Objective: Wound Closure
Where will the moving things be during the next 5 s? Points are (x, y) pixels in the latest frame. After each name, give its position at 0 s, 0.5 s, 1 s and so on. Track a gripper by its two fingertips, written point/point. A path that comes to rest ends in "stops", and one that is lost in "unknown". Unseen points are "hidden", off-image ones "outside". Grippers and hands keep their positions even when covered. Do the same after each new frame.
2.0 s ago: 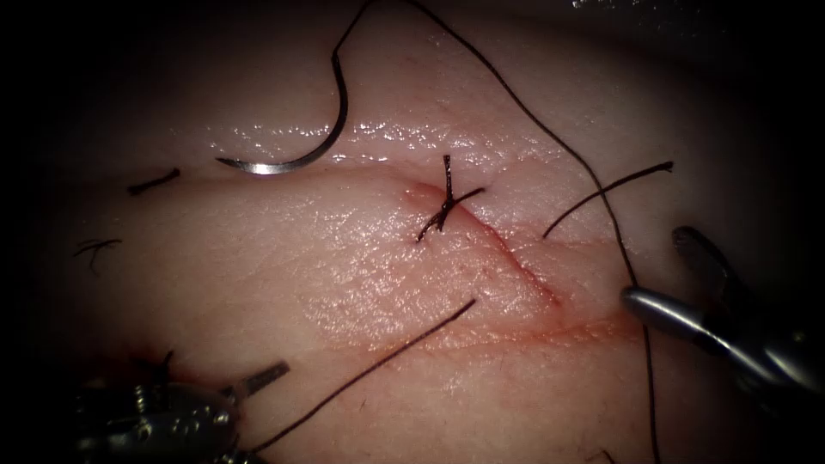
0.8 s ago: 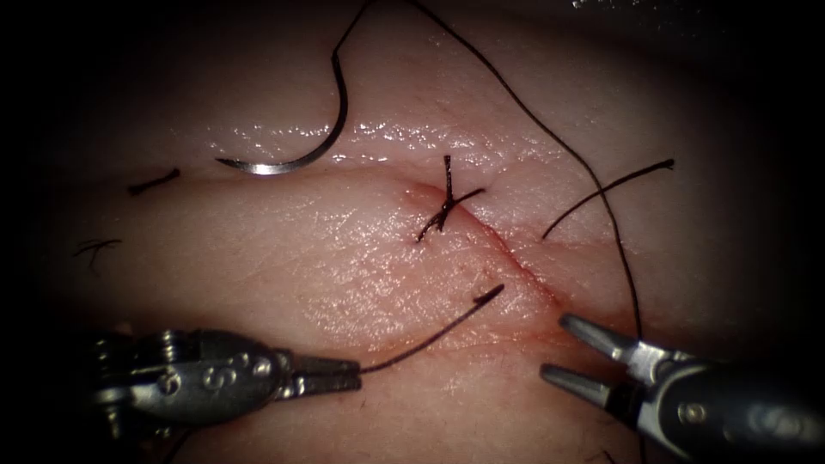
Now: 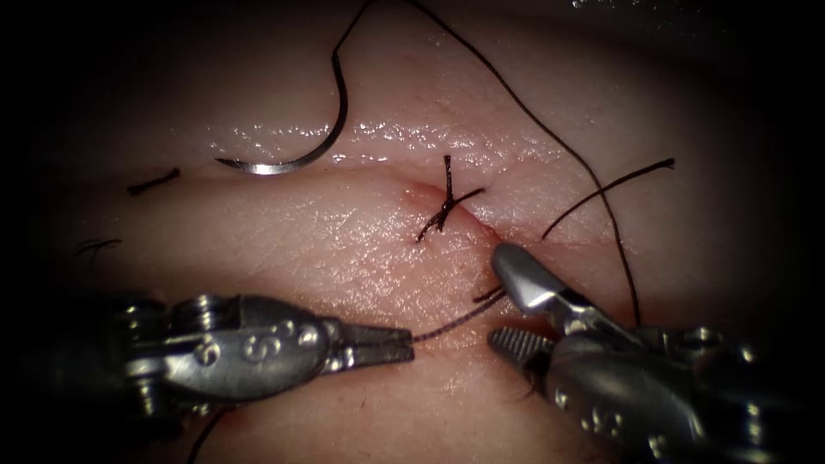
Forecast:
left gripper: (410, 335)/(412, 354) (416, 329)/(419, 348) (362, 271)/(400, 438) (326, 308)/(350, 417) (289, 345)/(299, 397) (271, 346)/(274, 363) (283, 293)/(287, 311) (295, 241)/(299, 259) (326, 197)/(332, 216) (388, 169)/(394, 187) (443, 161)/(449, 179)
right gripper: (498, 250)/(492, 338) (442, 296)/(438, 316) (472, 264)/(468, 281) (478, 267)/(473, 283) (484, 269)/(479, 286) (514, 265)/(511, 278) (582, 252)/(583, 254) (650, 239)/(654, 230) (655, 230)/(661, 214) (566, 227)/(571, 212) (494, 223)/(498, 208)

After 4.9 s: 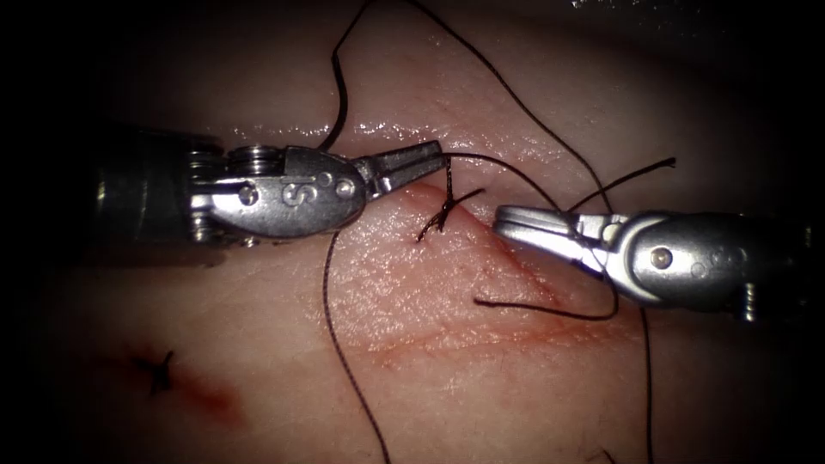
black suture thread with curved needle: (505, 215) (507, 228) (509, 238) (505, 236) (502, 231) (498, 222) (497, 218) (499, 221) (499, 226) (499, 230) (502, 232)
left gripper: (437, 146)/(443, 164) (465, 221)/(471, 240) (489, 284)/(494, 303) (482, 273)/(487, 295) (471, 240)/(475, 260) (471, 184)/(473, 203) (476, 150)/(476, 168) (482, 169)/(482, 185) (480, 217)/(480, 233) (478, 264)/(478, 281) (493, 286)/(493, 302)
right gripper: (495, 226)/(499, 210) (488, 213)/(494, 198) (479, 202)/(487, 186) (454, 219)/(477, 182) (437, 249)/(480, 177) (419, 277)/(452, 197) (405, 304)/(425, 227) (407, 315)/(418, 249) (420, 308)/(438, 236) (433, 301)/(457, 223) (470, 271)/(501, 209)

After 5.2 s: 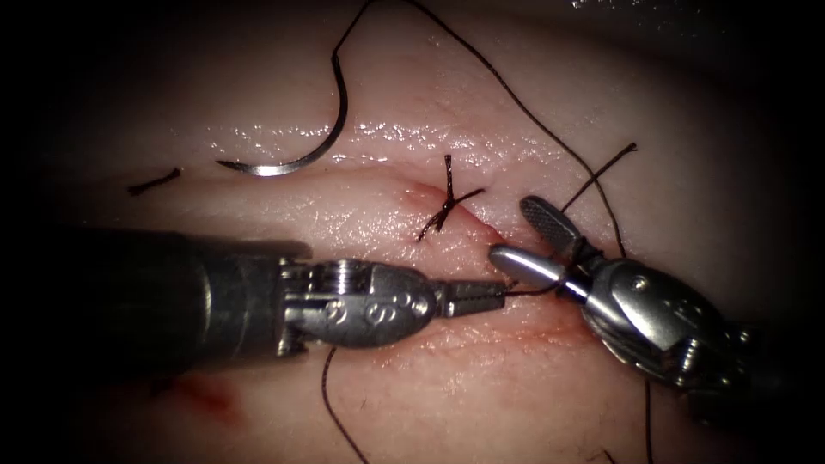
black suture thread with curved needle: (504, 232) (515, 225) (526, 218) (526, 214) (523, 214) (522, 214) (519, 214) (518, 216) (518, 218) (513, 220) (500, 211)
left gripper: (504, 287)/(504, 303) (533, 249)/(533, 265) (563, 211)/(563, 227) (569, 203)/(569, 218) (564, 208)/(564, 223) (562, 210)/(562, 225) (559, 211)/(559, 228) (556, 217)/(556, 232) (559, 220)/(559, 236) (532, 233)/(532, 250) (485, 174)/(485, 189)
right gripper: (491, 253)/(525, 202) (525, 228)/(561, 192) (559, 203)/(597, 181) (563, 176)/(597, 160) (555, 171)/(586, 158) (552, 170)/(581, 160) (547, 169)/(575, 159) (537, 169)/(567, 160) (539, 174)/(569, 165) (569, 178)/(577, 173) (516, 213)/(530, 206)

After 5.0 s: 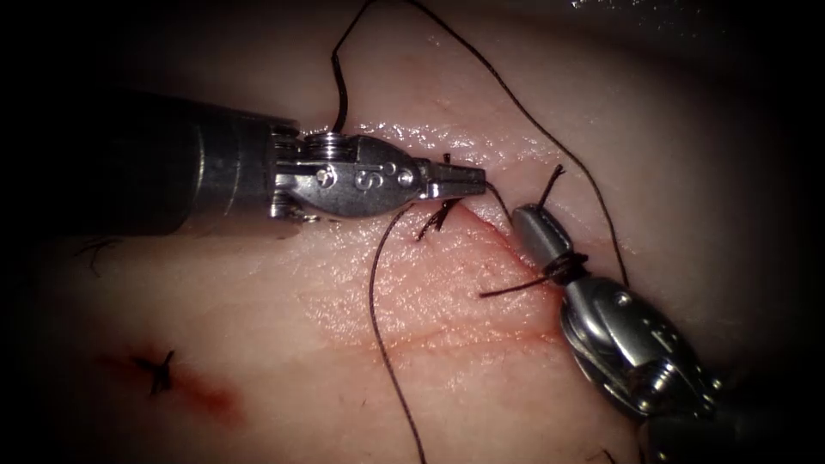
black suture thread with curved needle: (500, 211) (497, 205) (490, 199) (478, 195) (477, 191) (485, 189) (457, 197) (453, 198) stops
left gripper: (485, 174)/(485, 189) (498, 102)/(498, 118) (499, 49)/(499, 64) (483, 23)/(482, 39) (480, 9)/(478, 22) (483, 3)/(482, 14) outside outside outside outside outside
right gripper: (516, 213)/(530, 206) (495, 241)/(509, 234) (477, 263)/(490, 256) (462, 275)/(474, 267) (467, 268)/(480, 260) (481, 267)/(494, 259) (476, 330)/(490, 322) (456, 327)/(469, 318) (423, 323)/(435, 312) (404, 324)/(414, 312) (415, 329)/(424, 318)

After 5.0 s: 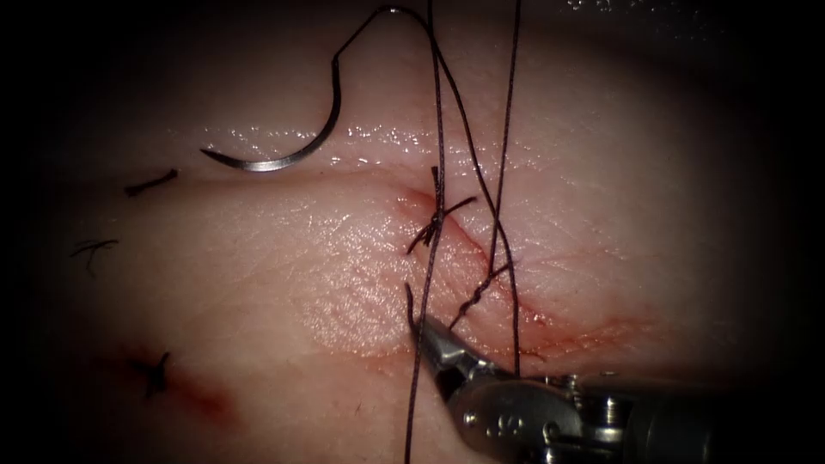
black suture thread with curved needle: (449, 201) (450, 204) (446, 215) (442, 225) (438, 237) (438, 239) (436, 238) (432, 240) (427, 241) (430, 244) (441, 245)
left gripper: outside outside outside outside (420, 247)/(418, 266) (433, 258)/(431, 275) (456, 245)/(455, 260) (459, 237)/(457, 251) (443, 244)/(441, 258) (399, 312)/(397, 327) (343, 397)/(342, 412)
right gripper: (415, 329)/(424, 318) (410, 335)/(420, 324) (424, 338)/(434, 324) (439, 341)/(448, 326) (473, 293)/(481, 278) (496, 237)/(501, 221) (485, 299)/(472, 249) (465, 385)/(432, 301) (441, 388)/(418, 335) (456, 331)/(451, 316) (502, 257)/(497, 241)

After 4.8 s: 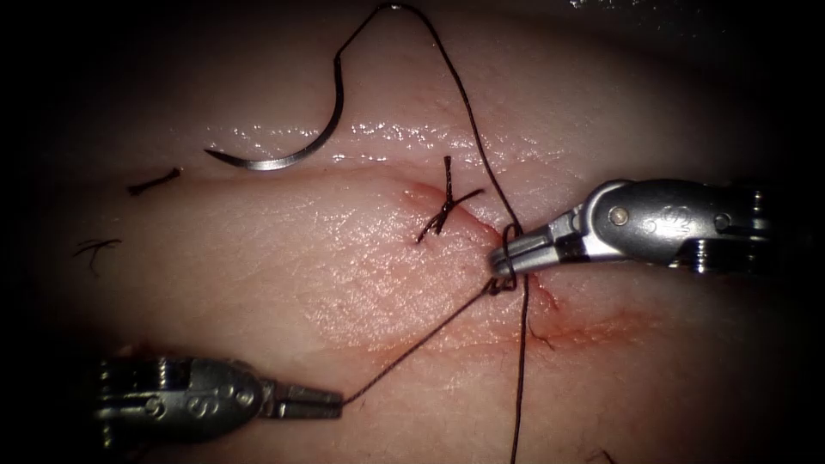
black suture thread with curved needle: (437, 246) (447, 244) (454, 242) (454, 242) (456, 242) (450, 241) (443, 233) (440, 227) (435, 226) (428, 224) (432, 230)
left gripper: (343, 397)/(342, 412) outside outside outside outside (312, 379)/(311, 401) (302, 338)/(300, 360) (294, 278)/(293, 301) (337, 226)/(335, 248) (432, 161)/(431, 179) (455, 201)/(455, 219)
right gripper: (495, 272)/(490, 256) (513, 234)/(508, 219) (520, 210)/(516, 195) (512, 206)/(511, 192) (485, 219)/(489, 149) (495, 242)/(511, 150) (497, 206)/(511, 153) (447, 172)/(452, 157) (391, 210)/(396, 196) (396, 255)/(400, 240) (434, 234)/(442, 218)

